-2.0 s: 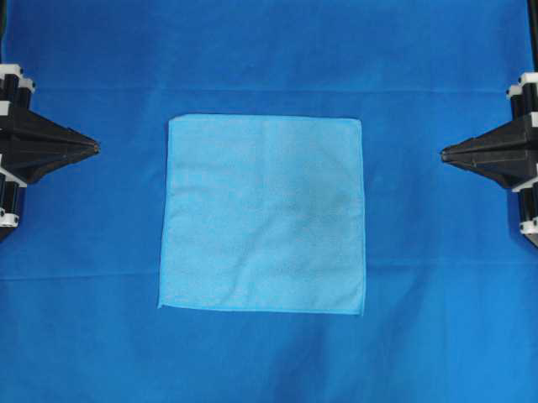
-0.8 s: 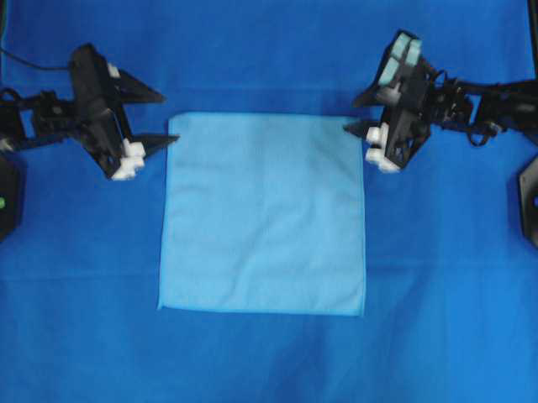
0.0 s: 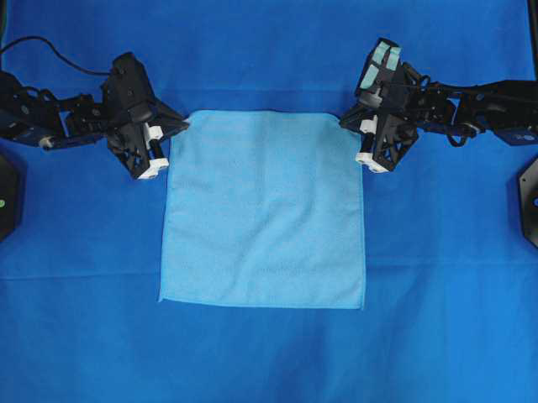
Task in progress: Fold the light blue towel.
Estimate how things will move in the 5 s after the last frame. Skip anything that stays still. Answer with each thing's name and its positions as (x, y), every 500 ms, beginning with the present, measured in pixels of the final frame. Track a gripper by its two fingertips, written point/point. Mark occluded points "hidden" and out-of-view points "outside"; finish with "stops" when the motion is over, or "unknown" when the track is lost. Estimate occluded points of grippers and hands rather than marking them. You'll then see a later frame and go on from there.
light blue towel: (263, 210) (263, 208) (263, 223) (263, 244) (262, 260) (263, 262) (263, 263) (263, 261) (264, 258) (265, 250) (270, 229)
robot's left gripper: (183, 126)/(185, 132) (174, 120)/(176, 126) (172, 157)/(173, 164) (167, 249)/(166, 256) (172, 295)/(170, 302) (176, 273)/(164, 322) (178, 221)/(176, 262) (174, 201)/(175, 238) (170, 216)/(170, 222) (170, 213)/(170, 220) (161, 207)/(161, 214)
robot's right gripper: (341, 128)/(346, 114) (345, 119)/(350, 105) (346, 151)/(350, 136) (351, 241)/(352, 225) (348, 281)/(349, 265) (346, 303)/(349, 255) (342, 258)/(348, 211) (347, 233)/(358, 190) (351, 222)/(355, 207) (352, 215)/(356, 199) (376, 197)/(379, 179)

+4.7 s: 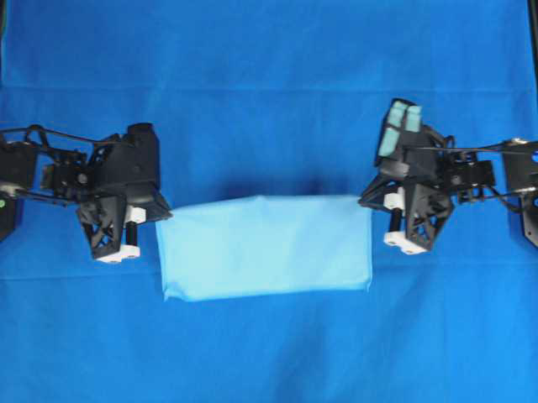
light blue towel: (265, 247) (272, 221) (279, 195) (286, 170) (325, 174) (364, 179) (350, 177) (316, 176) (309, 174) (294, 179) (292, 180)
robot's left gripper: (169, 210)/(169, 216) (154, 203)/(153, 210) (165, 205)/(164, 212) (233, 241)/(232, 249) (284, 255)/(283, 263) (373, 274)/(371, 282) (342, 267)/(340, 275) (278, 262)/(277, 270) (278, 252)/(274, 282) (260, 236)/(250, 293) (200, 179)/(194, 238)
robot's right gripper: (358, 209)/(361, 193) (377, 196)/(380, 178) (368, 141)/(374, 125) (337, 58)/(346, 43) (310, 45)/(318, 30) (381, 58)/(390, 43) (352, 66)/(360, 52) (287, 72)/(294, 58) (283, 78)/(296, 50) (285, 85)/(303, 39) (333, 117)/(348, 67)

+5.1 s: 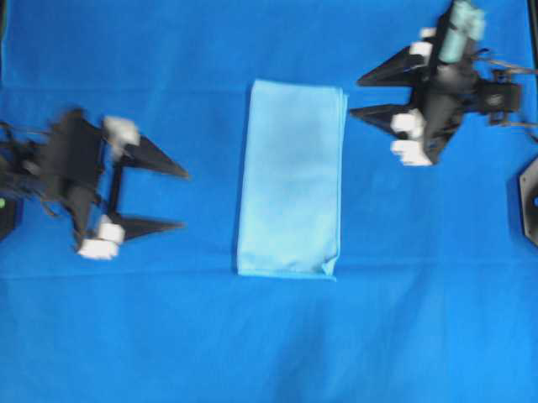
light blue towel: (292, 180) (292, 180) (292, 180) (292, 180) (292, 179) (294, 173) (296, 168) (295, 182) (294, 203) (294, 215) (295, 216)
robot's left gripper: (187, 170)/(180, 229) (142, 134)/(141, 192) (168, 122)/(171, 178) (229, 70)/(246, 115) (251, 73)/(264, 101) (260, 91)/(262, 96) (261, 70)/(263, 76) (255, 89)/(256, 95) (249, 185)/(248, 191) (244, 238)/(242, 245) (248, 241)/(245, 259)
robot's right gripper: (347, 124)/(361, 73) (376, 150)/(386, 101) (364, 138)/(376, 90) (338, 103)/(357, 63) (329, 115)/(346, 80) (333, 105)/(339, 91) (337, 90)/(344, 76) (333, 98)/(340, 83) (342, 173)/(347, 157) (339, 217)/(344, 202) (333, 241)/(341, 209)

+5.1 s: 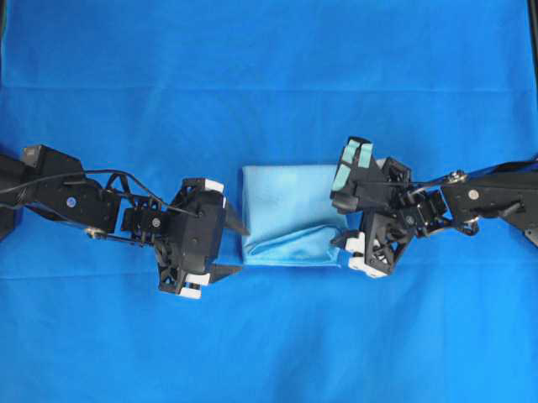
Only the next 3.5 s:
robot's left gripper: (251, 232)/(243, 271) (225, 221)/(216, 262) (132, 187)/(120, 236) (82, 172)/(72, 219) (81, 170)/(72, 214) stops
robot's right gripper: (330, 251)/(341, 205) (342, 254)/(352, 203) (404, 204)/(411, 145) (454, 196)/(458, 140) stops

